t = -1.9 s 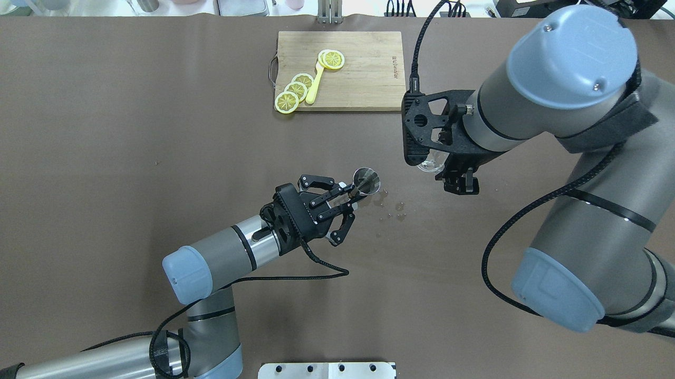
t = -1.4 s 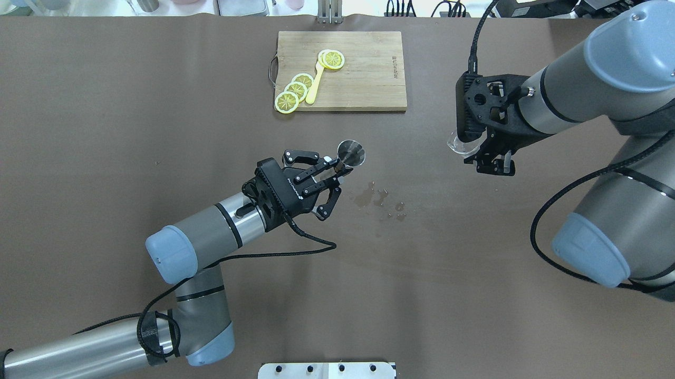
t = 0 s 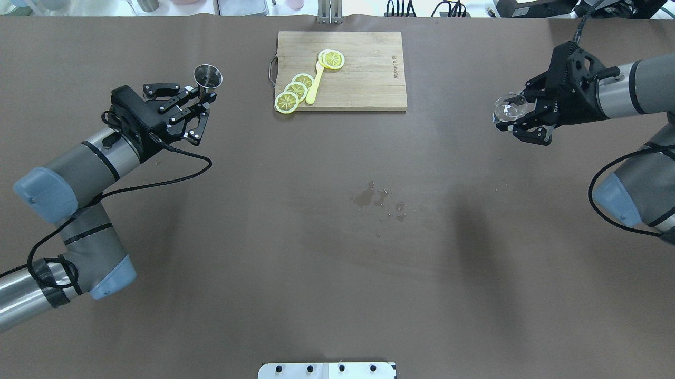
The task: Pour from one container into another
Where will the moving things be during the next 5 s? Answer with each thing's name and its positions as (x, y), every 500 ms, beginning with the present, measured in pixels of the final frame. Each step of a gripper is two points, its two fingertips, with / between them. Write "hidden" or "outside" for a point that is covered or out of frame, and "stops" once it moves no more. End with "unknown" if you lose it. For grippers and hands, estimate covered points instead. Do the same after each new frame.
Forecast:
steel jigger: (210, 85) (196, 78) (183, 70) (167, 75) (137, 92) (128, 115) (124, 136) (127, 143) (127, 147) (128, 152) (130, 156)
small clear glass cup: (509, 108) (520, 125) (525, 136) (515, 145) (507, 148) (499, 150) (492, 152) (497, 160) (514, 170) (528, 181) (532, 182)
robot's left gripper: (208, 87)/(216, 94) (199, 81)/(206, 89) (184, 70)/(194, 77) (166, 77)/(177, 81) (139, 91)/(150, 92) (129, 120)/(138, 118) (126, 133)/(135, 131) (128, 139)/(137, 136) (128, 142)/(136, 140) (128, 147)/(137, 145) (129, 151)/(138, 149)
robot's right gripper: (498, 127)/(504, 106) (513, 140)/(520, 121) (517, 148)/(523, 129) (507, 156)/(509, 137) (500, 160)/(500, 142) (492, 160)/(492, 142) (484, 161)/(485, 143) (491, 167)/(491, 149) (507, 179)/(507, 161) (522, 190)/(522, 172) (527, 192)/(526, 174)

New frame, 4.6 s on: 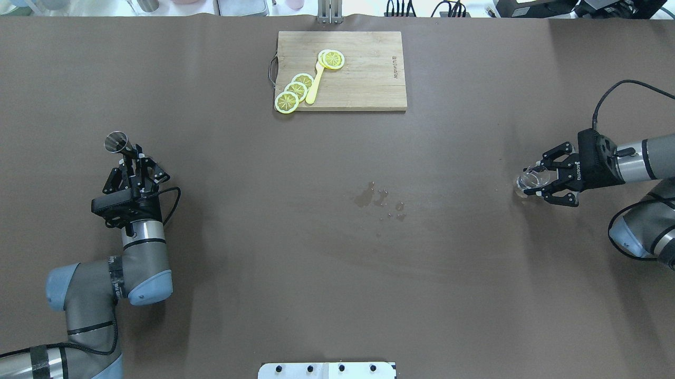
robot's left gripper: (128, 148)/(137, 146) (129, 152)/(138, 150) (126, 154)/(140, 150) (117, 158)/(151, 149) (116, 165)/(157, 156) (106, 174)/(149, 167) (87, 174)/(132, 167) (86, 162)/(138, 156) (122, 145)/(178, 148) (170, 105)/(222, 124) (194, 103)/(234, 134)
robot's right gripper: (524, 191)/(523, 173) (526, 192)/(526, 173) (526, 191)/(526, 171) (526, 191)/(526, 169) (527, 192)/(527, 163) (526, 185)/(527, 151) (538, 151)/(543, 114) (561, 93)/(574, 59) (606, 58)/(630, 32) outside outside

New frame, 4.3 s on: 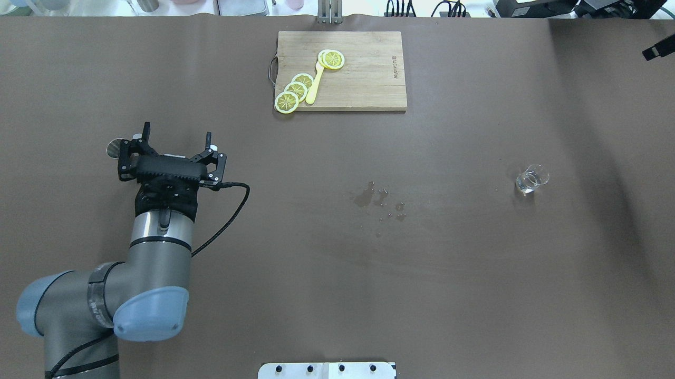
robot's left gripper: (152, 123)/(207, 133) (189, 96)/(233, 125) (187, 111)/(224, 141) (121, 75)/(161, 97) (48, 48)/(92, 62) outside/(20, 74) outside outside outside outside outside
robot's right gripper: (648, 57)/outside outside outside outside outside outside outside outside stops

